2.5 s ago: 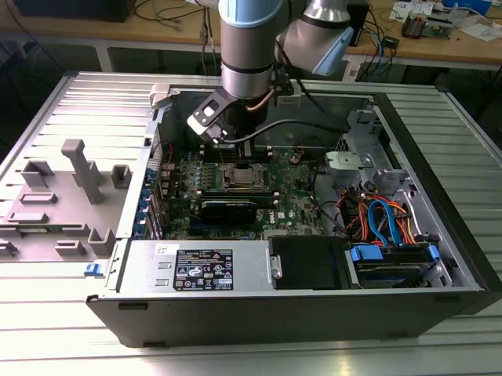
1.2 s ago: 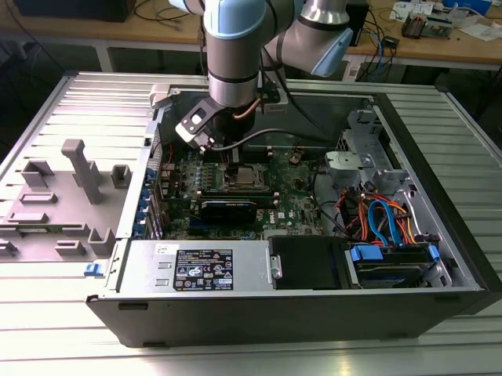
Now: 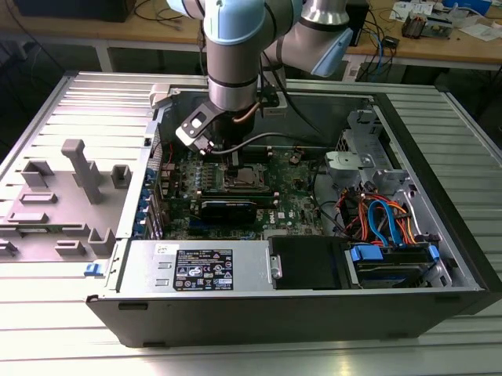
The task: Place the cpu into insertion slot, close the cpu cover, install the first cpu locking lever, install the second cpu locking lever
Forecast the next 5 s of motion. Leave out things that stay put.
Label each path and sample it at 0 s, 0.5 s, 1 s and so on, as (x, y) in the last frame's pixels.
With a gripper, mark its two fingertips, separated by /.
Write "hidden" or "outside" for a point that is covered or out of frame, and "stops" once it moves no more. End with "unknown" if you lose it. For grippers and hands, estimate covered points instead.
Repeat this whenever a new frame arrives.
gripper: (232, 175)/(232, 175) (233, 174)/(233, 173) (241, 174)/(241, 174) (249, 174)/(249, 174) (250, 174)/(249, 174) (250, 174)/(250, 174) (250, 173)/(250, 173) stops

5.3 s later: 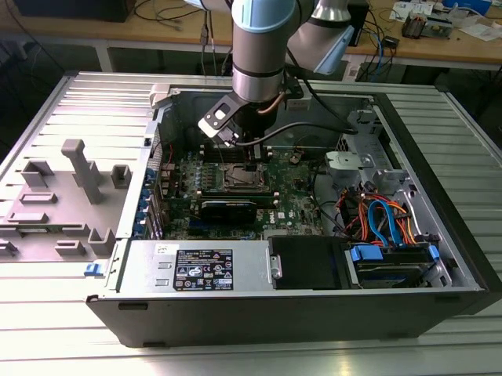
gripper: (250, 169)/(250, 169) (250, 169)/(250, 168) (250, 167)/(250, 166) (250, 165)/(250, 165) (251, 163)/(251, 162) (251, 160)/(251, 159) stops

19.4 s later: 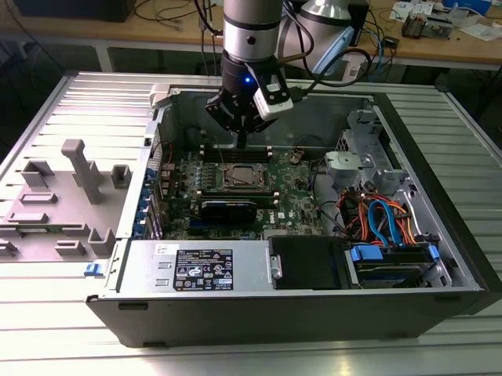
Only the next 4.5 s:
gripper: (241, 146)/(241, 146) (241, 146)/(240, 146) (236, 146)/(236, 146) (234, 147)/(234, 147) (233, 147)/(233, 147) (233, 147)/(233, 147) (232, 147)/(232, 147) (228, 147)/(227, 147) (226, 147)/(225, 147) (222, 149)/(222, 149)

